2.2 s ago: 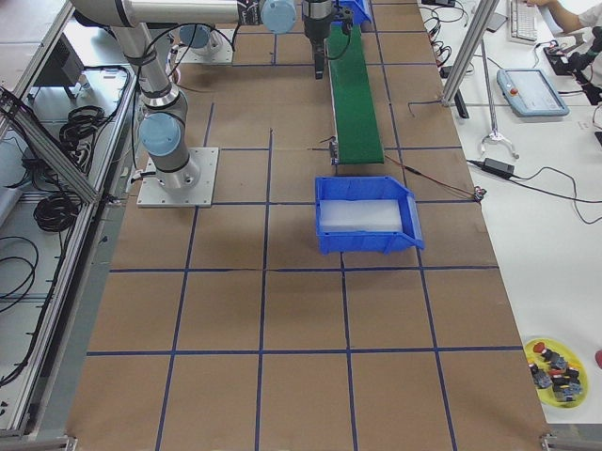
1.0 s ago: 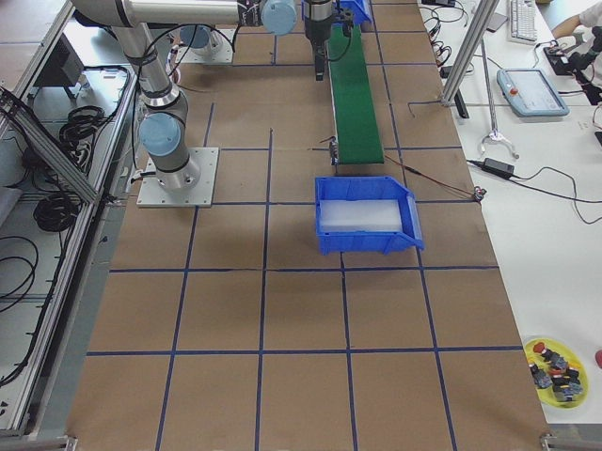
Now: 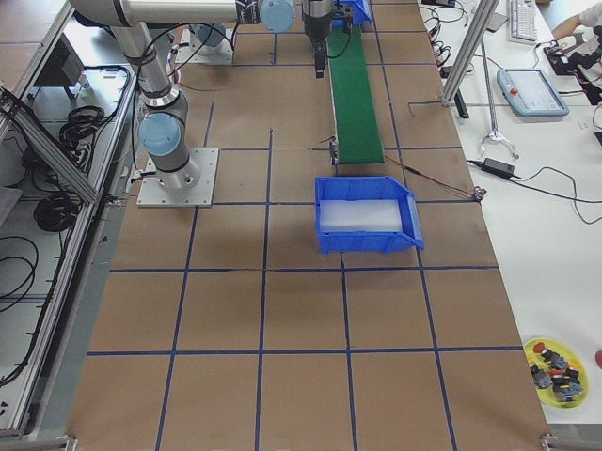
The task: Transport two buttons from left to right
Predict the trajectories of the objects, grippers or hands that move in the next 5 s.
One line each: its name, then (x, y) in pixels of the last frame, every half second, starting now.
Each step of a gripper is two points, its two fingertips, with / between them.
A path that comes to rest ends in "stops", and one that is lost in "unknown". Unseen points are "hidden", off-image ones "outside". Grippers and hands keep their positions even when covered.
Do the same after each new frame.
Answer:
robot's left gripper: outside outside outside outside/(320, 4) (316, 6)/(317, 15) (316, 7)/(317, 16) (318, 8)/(318, 12) outside outside outside (339, 7)/(342, 11)

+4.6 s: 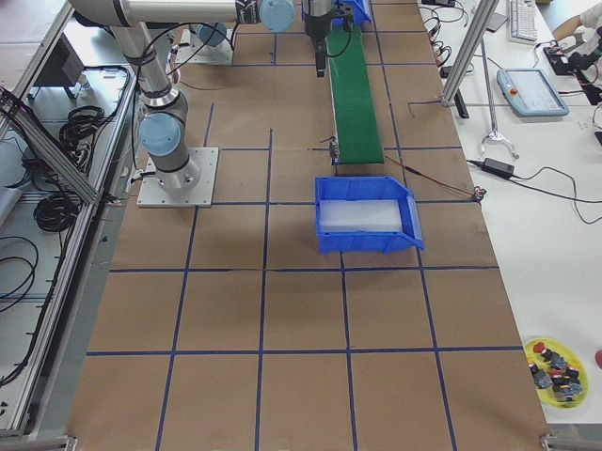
yellow-capped push button: hidden hidden hidden hidden (346, 45) (347, 48) (347, 52) (348, 56) (348, 60) (349, 63) (349, 66)
robot's left gripper: outside (341, 16)/(344, 20) (345, 37)/(347, 41) (343, 40)/(346, 45) (345, 23)/(351, 34) outside/(346, 7) outside outside outside outside outside/(340, 4)

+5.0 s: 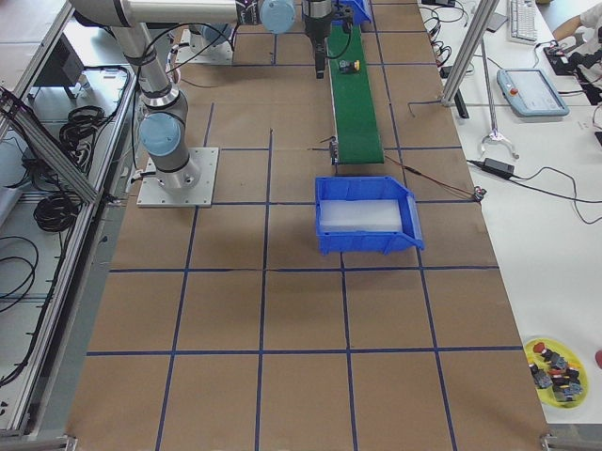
yellow-capped push button: (349, 67) (350, 70) (350, 73) (351, 77) (351, 81) (352, 84) (352, 89) (353, 93) (354, 97) (354, 101) (355, 105)
robot's left gripper: outside/(339, 5) (336, 4)/(337, 13) (337, 6)/(338, 12) (338, 3)/(339, 7) outside outside outside (341, 8)/(343, 12) (345, 24)/(347, 29) (345, 30)/(346, 35) (349, 15)/(353, 26)
robot's right gripper: (318, 60)/(320, 78) (318, 60)/(320, 78) (319, 60)/(320, 78) (319, 60)/(320, 78) (319, 60)/(320, 78) (319, 61)/(320, 79) (335, 64)/(337, 81) (346, 74)/(348, 92) (354, 81)/(356, 98) (359, 83)/(360, 101) (363, 91)/(361, 109)

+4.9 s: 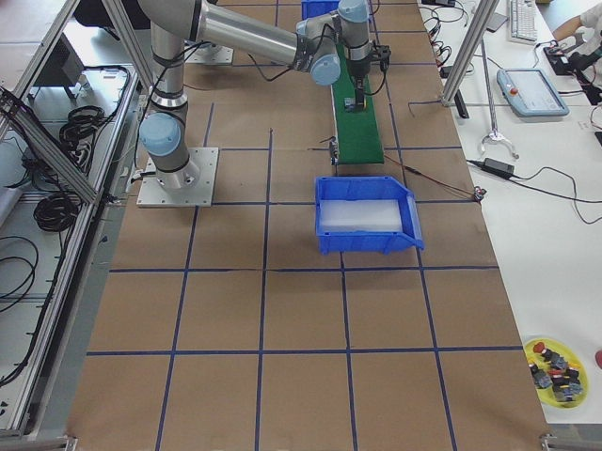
yellow-capped push button: (355, 104) (356, 108) (357, 111) (357, 116) (358, 119) (361, 119) (364, 119) (361, 156) (355, 201) (351, 211) (346, 215)
robot's left gripper: (348, 19)/(352, 30) outside/(349, 8) outside outside stops
robot's right gripper: (363, 89)/(362, 107) (365, 94)/(361, 112) (361, 95)/(357, 114) (355, 104)/(351, 122) (355, 115)/(353, 128) (358, 117)/(357, 125) (362, 125)/(362, 133) (360, 174)/(362, 183) (352, 203)/(355, 213) (342, 212)/(344, 222) (339, 216)/(341, 226)

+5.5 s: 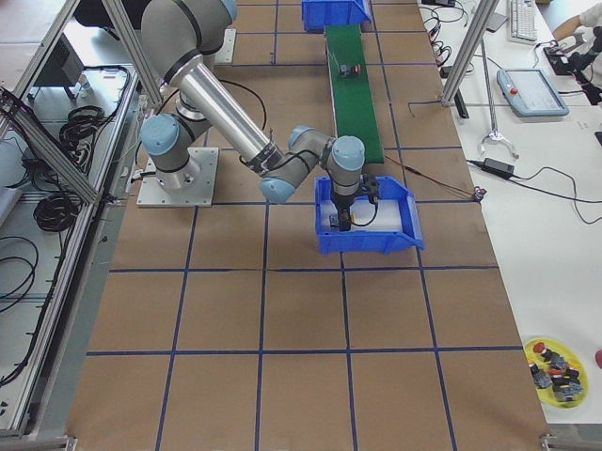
red-capped push button: (350, 70) hidden hidden hidden (352, 83) (352, 86) (353, 90) (353, 93) (354, 96) (355, 99) (355, 104)
robot's right gripper: (340, 208)/(343, 230) (348, 193)/(352, 216) (364, 135)/(367, 160) (354, 98)/(358, 120) (358, 82)/(361, 100) (359, 85)/(362, 103) (360, 89)/(362, 108) (363, 93)/(364, 113) (369, 93)/(369, 112) (368, 96)/(369, 115) (366, 97)/(366, 116)

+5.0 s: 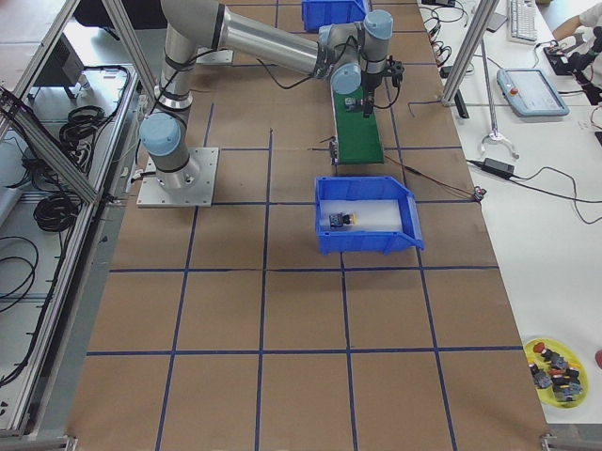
red-capped push button: (356, 104) (356, 108) (356, 112) (357, 115) (360, 124) (367, 144) (374, 163) (379, 193) (379, 210) (376, 215) (374, 220)
robot's right gripper: (366, 98)/(366, 116) (362, 100)/(362, 118) (356, 100)/(357, 118) (354, 106)/(355, 122) (358, 116)/(359, 124) (364, 123)/(365, 131) (372, 162)/(374, 172) (375, 192)/(378, 203) (374, 209)/(378, 220) (371, 215)/(374, 226) (372, 208)/(377, 227)

